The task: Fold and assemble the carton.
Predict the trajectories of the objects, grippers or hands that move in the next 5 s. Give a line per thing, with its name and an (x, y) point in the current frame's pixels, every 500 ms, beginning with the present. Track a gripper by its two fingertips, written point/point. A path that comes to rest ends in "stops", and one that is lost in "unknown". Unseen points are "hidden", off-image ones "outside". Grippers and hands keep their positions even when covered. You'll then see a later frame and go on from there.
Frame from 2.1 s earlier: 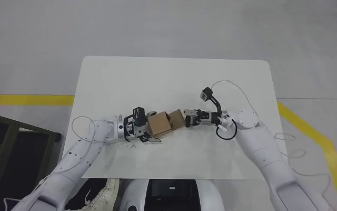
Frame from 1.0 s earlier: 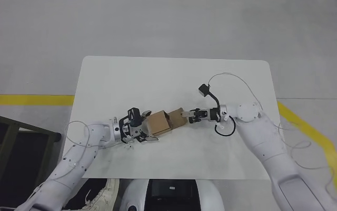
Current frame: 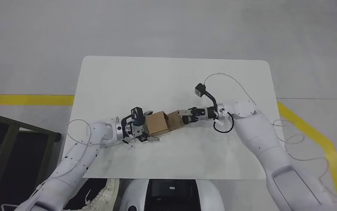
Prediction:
robot's right gripper: (180, 113)/(182, 119) (181, 113)/(185, 117) (177, 114)/(179, 120) (175, 110)/(176, 117) (169, 113)/(170, 118) (170, 117)/(170, 123) (167, 122)/(169, 124) (170, 123)/(172, 126) stops

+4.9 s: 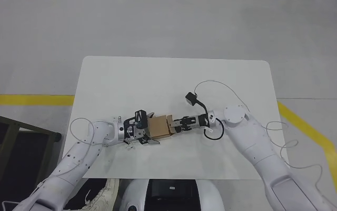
robot's left gripper: (155, 116)/(159, 145) (155, 116)/(159, 146) (155, 116)/(159, 146) (154, 116)/(159, 146) (154, 116)/(158, 145) (155, 115)/(159, 145) (156, 115)/(160, 145) (154, 114)/(158, 144) (142, 108)/(147, 141) (115, 84)/(130, 109) (97, 67)/(117, 89)
robot's right gripper: (170, 125)/(172, 127) (167, 125)/(170, 127) (165, 125)/(169, 127) (169, 123)/(173, 124) (174, 122)/(174, 122) (170, 125)/(170, 125) (168, 125)/(168, 125) (172, 120)/(176, 122) (176, 119)/(185, 119) (169, 130)/(178, 124) (159, 149)/(169, 132)

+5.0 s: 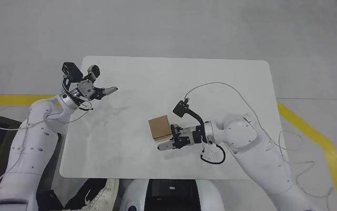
brown cardboard carton: (161, 128) (161, 128) (160, 126) (160, 122) (160, 122) (160, 122) (159, 122) (158, 121) (156, 117) (159, 101) (167, 78)
robot's right gripper: (159, 149)/(169, 132) (152, 161)/(163, 150) (155, 146)/(168, 139) (160, 139)/(175, 125) (163, 142)/(177, 116) (160, 141)/(176, 116) (156, 141)/(173, 116) (157, 137)/(171, 116) (156, 133)/(168, 114) (158, 117)/(173, 98) (170, 98)/(180, 79)

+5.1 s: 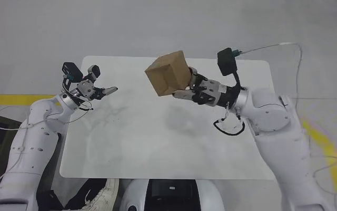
brown cardboard carton: (168, 74) (198, 47) (206, 51) (182, 68) (179, 98) (177, 112) (177, 116) (176, 119) stops
robot's right gripper: (174, 94)/(181, 74) (208, 75)/(200, 52) (217, 83)/(203, 55) (190, 91)/(191, 70) (180, 114)/(192, 98) (175, 132)/(189, 115) (174, 132)/(188, 116) (173, 133)/(187, 116) (167, 130)/(187, 104) (197, 109)/(218, 88) (220, 94)/(245, 77)

